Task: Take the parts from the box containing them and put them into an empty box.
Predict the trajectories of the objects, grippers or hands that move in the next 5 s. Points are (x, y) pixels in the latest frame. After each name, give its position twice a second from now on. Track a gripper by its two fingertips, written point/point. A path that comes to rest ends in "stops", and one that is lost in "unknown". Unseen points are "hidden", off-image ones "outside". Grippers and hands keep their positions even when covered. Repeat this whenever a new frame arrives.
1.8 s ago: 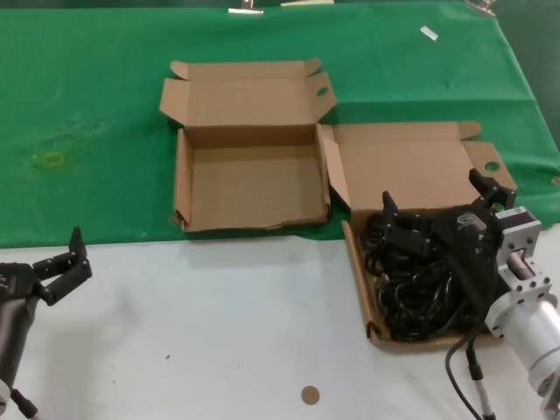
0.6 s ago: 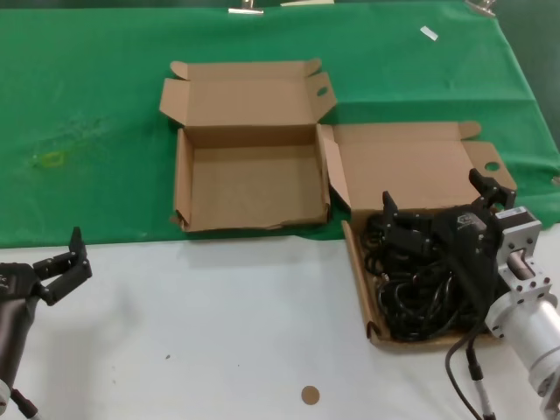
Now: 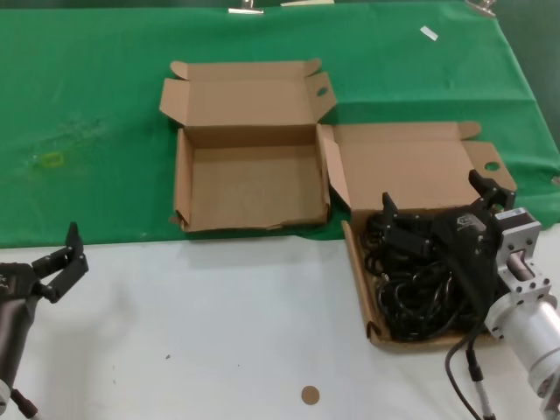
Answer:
bundled black power cord: (430, 285) (430, 285) (430, 285) (430, 285) (430, 285) (430, 285) (430, 285) (430, 285) (430, 286) (430, 285) (413, 259)
robot's left gripper: outside/(76, 226) (0, 225)/(63, 221) (17, 220)/(49, 218) (29, 217)/(38, 217) stops
robot's right gripper: (389, 199)/(472, 177) (395, 195)/(478, 170) (397, 205)/(474, 166) (415, 243)/(472, 177) (441, 278)/(467, 193) (478, 313)/(474, 221) (482, 311)/(467, 225) (468, 301)/(452, 231) (460, 290)/(449, 249) (455, 284)/(451, 269) (451, 266)/(449, 257)

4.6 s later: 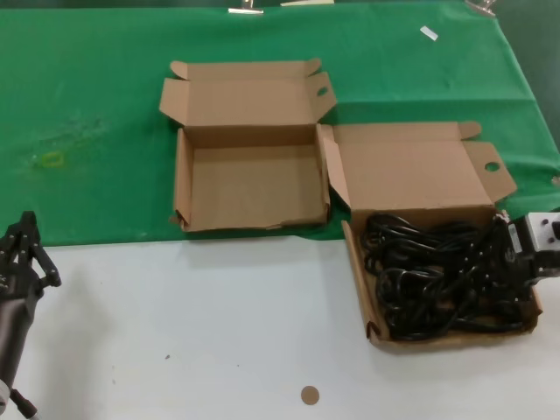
bundled black power cord: (430, 284) (408, 252) (387, 220) (349, 195) (299, 175) (283, 183) (266, 190) (249, 198) stops
robot's left gripper: (31, 217)/(37, 217) (31, 217)/(37, 217) (31, 217)/(37, 217) (31, 217)/(37, 217) (31, 217)/(37, 217) (31, 217)/(37, 217) (31, 217)/(37, 217) (31, 217)/(37, 217) (29, 217)/(38, 217) (22, 219)/(45, 217) outside/(64, 221)
robot's right gripper: (455, 284)/(452, 268) (448, 259)/(446, 249) (413, 217)/(411, 208) (361, 188)/(359, 179) (316, 171)/(314, 161) (276, 166)/(274, 157) (268, 157)/(267, 148) (269, 155)/(266, 135) (268, 167)/(262, 120) (240, 186)/(247, 114) (234, 189)/(268, 111)

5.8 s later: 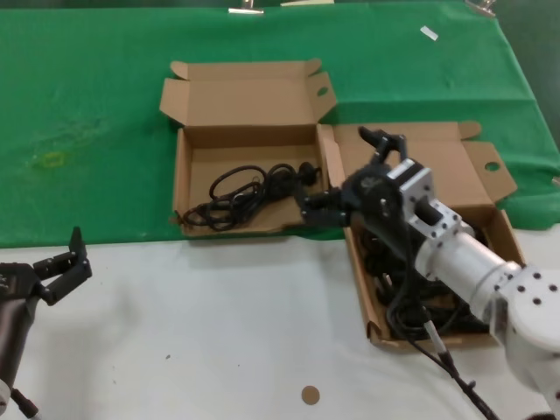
robot's right gripper: (295, 183)/(363, 133) (369, 193)/(449, 165) (389, 197)/(472, 175) stops

